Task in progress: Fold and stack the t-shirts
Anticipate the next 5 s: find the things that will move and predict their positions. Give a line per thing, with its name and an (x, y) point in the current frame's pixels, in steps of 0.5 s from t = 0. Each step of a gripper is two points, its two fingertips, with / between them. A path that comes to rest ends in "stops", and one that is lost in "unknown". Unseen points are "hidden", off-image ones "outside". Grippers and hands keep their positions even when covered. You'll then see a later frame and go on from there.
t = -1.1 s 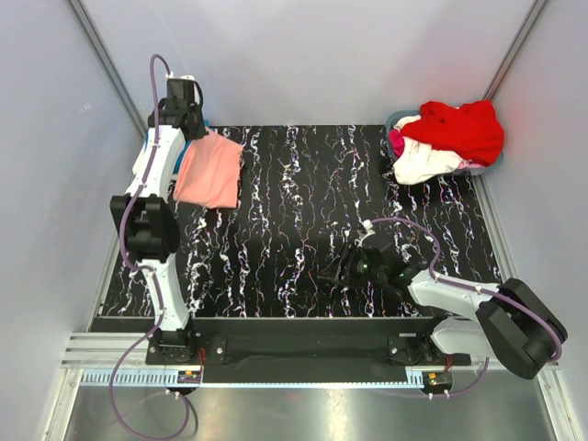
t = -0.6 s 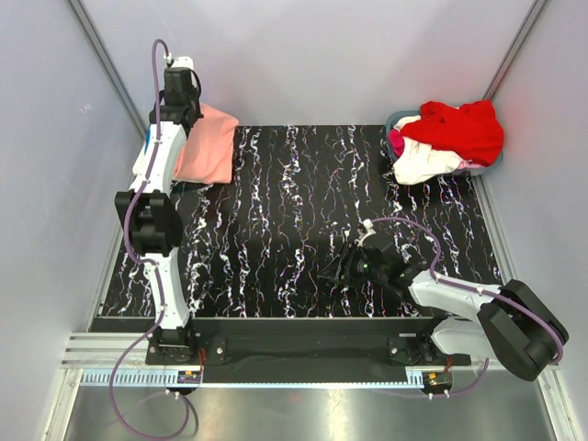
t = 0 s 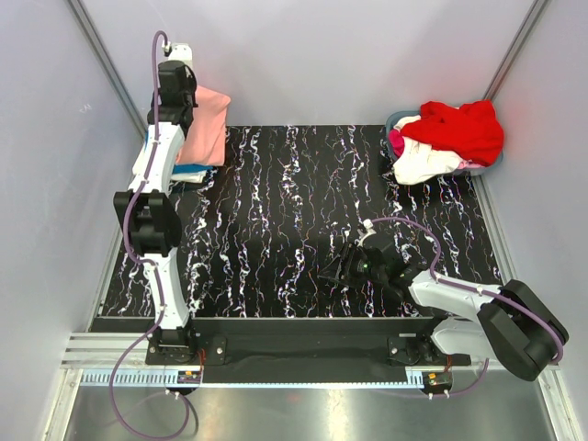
folded salmon-pink t-shirt: (200, 127) (191, 130) (179, 138) (172, 141) stops
robot's left gripper: (179, 93)/(179, 93) (155, 94)/(155, 94) (149, 123)/(152, 123) (112, 143)/(137, 135) (121, 143)/(146, 128) (144, 176)/(162, 158) (152, 183)/(165, 169) (155, 191)/(166, 176) (154, 165)/(154, 165) (139, 159)/(139, 159) (129, 184)/(143, 168)

